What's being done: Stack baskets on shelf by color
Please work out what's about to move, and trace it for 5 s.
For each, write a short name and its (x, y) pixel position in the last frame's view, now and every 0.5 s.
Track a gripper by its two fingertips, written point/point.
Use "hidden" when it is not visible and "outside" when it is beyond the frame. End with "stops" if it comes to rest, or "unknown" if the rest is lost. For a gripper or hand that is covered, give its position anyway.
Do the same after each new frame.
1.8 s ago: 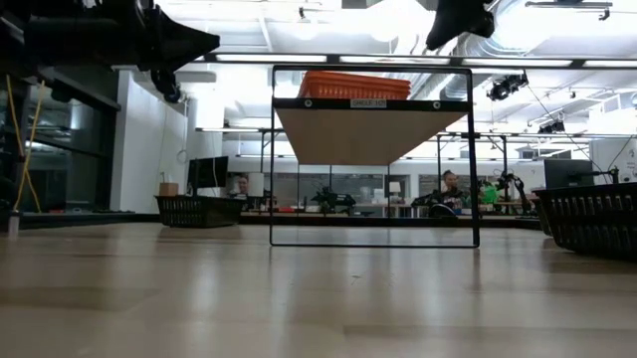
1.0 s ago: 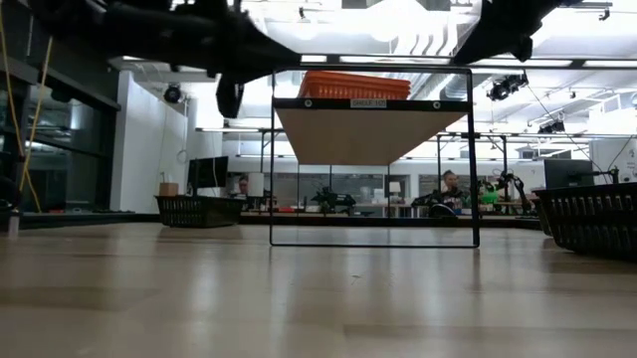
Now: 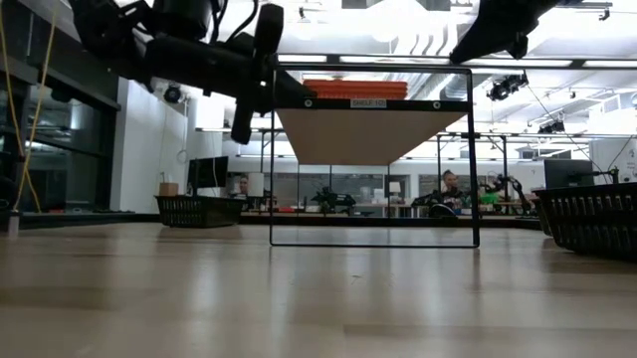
black plastic basket: (200, 212) (200, 212) (200, 212) (201, 212) (203, 212) (206, 212) (202, 144) (242, 0) (341, 7) (359, 27) (368, 50)
robot's left gripper: (315, 98)/(315, 98) (290, 76)/(290, 76) (215, 97)/(215, 97) (182, 159)/(185, 161) (183, 191)/(174, 205) (190, 205)/(183, 217) (181, 167)/(181, 167) (228, 26)/(228, 26) (284, 28)/(284, 28) (306, 55)/(306, 55) (310, 60)/(308, 62)

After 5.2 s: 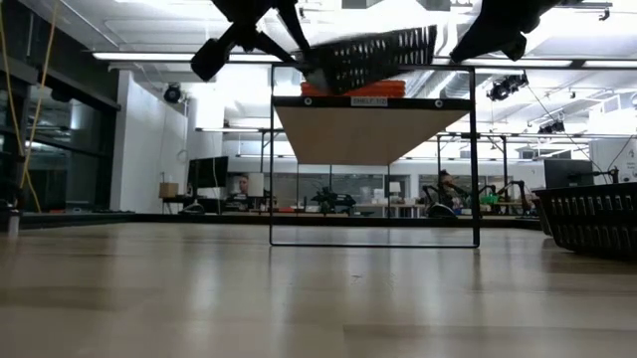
black plastic basket: (369, 60) (375, 79) (375, 79) (375, 79) (366, 77) (351, 77) (345, 77) stops
black plastic basket: (580, 218) (580, 218) (580, 218) (580, 218) (580, 218) (580, 218) (580, 218) (565, 180) (539, 116) (463, 47) (364, 7)
robot's left gripper: (313, 65)/(307, 71) (319, 49)/(303, 68) outside/(266, 3) (241, 54)/(238, 49) (225, 69)/(225, 69) (225, 68)/(225, 68) (225, 72)/(225, 72) (225, 73)/(225, 73) (225, 71)/(225, 71) (224, 69)/(224, 69) (206, 40)/(206, 40)
robot's right gripper: (452, 58)/(452, 58) (452, 58)/(452, 58) (451, 58)/(451, 58) (478, 86)/(483, 91) (619, 119)/(629, 125) outside outside outside outside (491, 3)/(491, 3) outside

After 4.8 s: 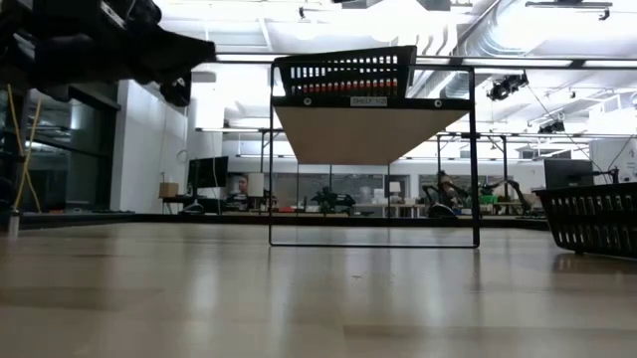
black plastic basket: (372, 0) (352, 17) (344, 23) (343, 32) (346, 33) (348, 35) (343, 51) (341, 73) stops
robot's left gripper: (214, 49)/(214, 49) (200, 29)/(200, 29) outside outside outside outside outside outside (236, 42)/(236, 42) (244, 73)/(244, 73) (250, 87)/(250, 87)
robot's right gripper: outside (403, 20)/(403, 20) (408, 29)/(408, 29) (403, 42)/(403, 42) (407, 47)/(407, 47) (415, 53)/(415, 53) (407, 60)/(404, 59) (416, 43)/(396, 36) (451, 3)/(450, 4) (408, 19)/(408, 19) (399, 50)/(399, 50)

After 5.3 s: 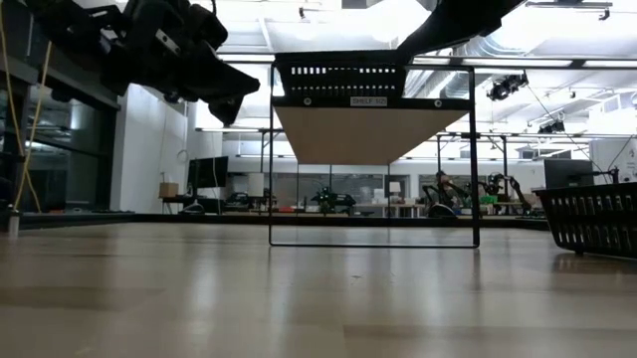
black plastic basket: (611, 221) (611, 221) (611, 221) (611, 221) (611, 221) (625, 213) hidden hidden hidden (351, 0) (350, 11)
robot's left gripper: (257, 84)/(257, 84) (239, 52)/(239, 52) (227, 35)/(227, 35) (230, 36)/(230, 36) (231, 35)/(231, 35) (232, 35)/(232, 35) (232, 34)/(232, 34) (208, 6)/(208, 6) outside outside outside
robot's right gripper: (399, 53)/(399, 53) (450, 10)/(450, 10) outside outside outside outside outside outside (411, 25)/(411, 25) (405, 1)/(405, 1) (383, 62)/(383, 62)

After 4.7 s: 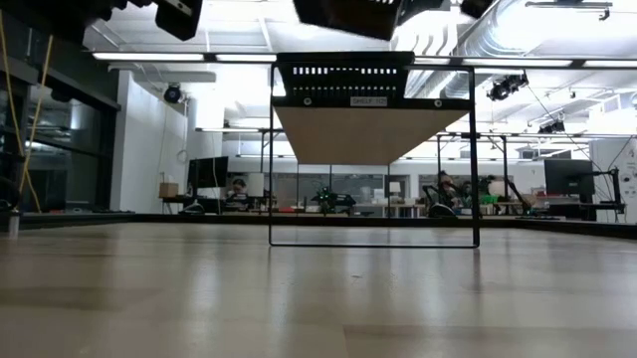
black plastic basket: (351, 0) (349, 18) (346, 36) (340, 37) (341, 33) (342, 37) (341, 45) (342, 55) (343, 65) (343, 72) (343, 72)
robot's left gripper: outside outside outside outside outside outside outside outside (219, 20)/(219, 20) (210, 43)/(210, 43) (189, 29)/(189, 29)
robot's right gripper: (402, 22)/(402, 22) (387, 69)/(387, 69) (404, 66)/(404, 66) (392, 61)/(392, 61) (400, 59)/(400, 59) (405, 51)/(402, 50) (399, 64)/(382, 59) outside outside outside (420, 12)/(418, 23)

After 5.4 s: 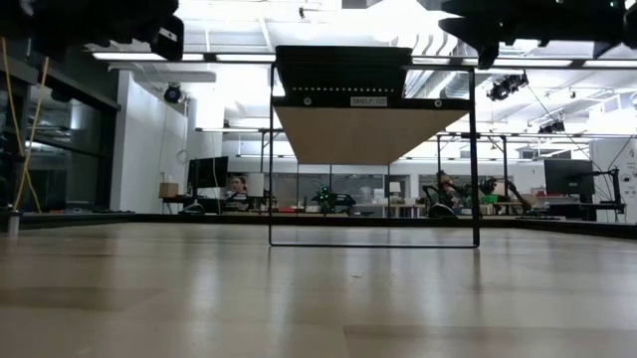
robot's left gripper: (176, 3)/(176, 3) (170, 12)/(170, 12) (154, 57)/(154, 57) (120, 54)/(120, 54) (102, 34)/(102, 34) (97, 33)/(97, 33) (95, 32)/(95, 31) (71, 36)/(71, 36) (62, 5)/(62, 5) stops
robot's right gripper: (441, 8)/(437, 21) outside/(445, 12) (449, 15)/(442, 29) (458, 11)/(451, 24) (471, 58)/(470, 59) (490, 75)/(490, 75) (501, 83)/(501, 83) (504, 89)/(504, 89) (511, 71)/(511, 71) (511, 77)/(511, 77) (511, 77)/(511, 77)

